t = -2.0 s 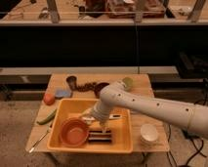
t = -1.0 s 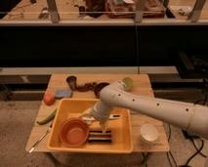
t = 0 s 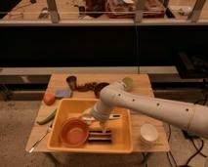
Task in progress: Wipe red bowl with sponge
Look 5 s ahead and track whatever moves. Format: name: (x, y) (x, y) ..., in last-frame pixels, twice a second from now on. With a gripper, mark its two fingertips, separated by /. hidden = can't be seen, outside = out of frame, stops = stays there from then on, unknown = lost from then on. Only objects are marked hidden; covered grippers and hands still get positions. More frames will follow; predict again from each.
robot's right gripper: (101, 130)/(81, 118) (101, 119)/(80, 108) (93, 94)/(70, 89) (86, 87)/(63, 93) (84, 86)/(63, 93) (71, 87)/(51, 95) (70, 87)/(50, 95) (68, 87)/(50, 94) (65, 86)/(49, 94) (66, 89)/(51, 99) (69, 90)/(53, 100)

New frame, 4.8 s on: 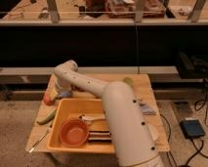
blue sponge: (64, 94) (63, 93) (62, 92) (63, 90) (70, 86) (77, 82) (83, 81) (81, 85) (79, 97) (77, 113) (77, 121)
robot's right gripper: (67, 90)/(52, 100) (70, 91)/(55, 101) (72, 92)/(59, 100) (67, 95)/(63, 98) (70, 92)/(69, 93) (83, 88)/(82, 89) (88, 89)/(87, 90) (87, 90)/(87, 91) (86, 103)/(86, 104) (87, 118)/(86, 120) (85, 129)/(84, 131)

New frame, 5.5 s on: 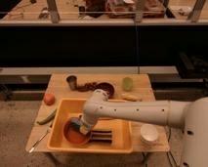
blue sponge: (78, 125) (76, 124) (73, 123) (76, 122) (81, 121) (87, 119) (82, 117) (77, 120) (80, 124) (88, 123) (86, 116)
red bowl: (78, 132) (77, 130) (76, 128) (79, 127) (84, 126) (89, 125) (85, 124) (81, 124) (83, 125) (89, 126) (90, 125)
black striped block: (101, 136) (101, 136) (100, 136) (103, 136) (107, 135) (111, 135) stops
robot's right gripper: (85, 130)/(85, 131) (82, 129)/(82, 130) (81, 124)/(80, 125) (80, 135)/(80, 136) (87, 140)/(87, 141) (96, 127)/(95, 128) (90, 121)/(89, 122) (83, 123)/(82, 124) (87, 128)/(87, 130) (95, 128)/(95, 129) (96, 119)/(95, 120)

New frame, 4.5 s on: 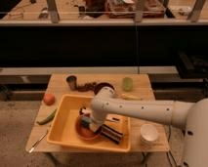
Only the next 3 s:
blue sponge: (88, 123) (86, 116) (79, 114) (73, 119) (78, 126) (87, 119) (91, 115)
red bowl: (89, 126) (90, 125) (90, 124) (90, 124) (90, 124) (91, 124) (91, 122)
robot's right gripper: (95, 128)/(95, 129) (96, 119)/(95, 120) (84, 117)/(83, 118) (81, 122)/(80, 124) (86, 131)/(85, 132) (95, 124)/(94, 125) (99, 120)/(98, 121)

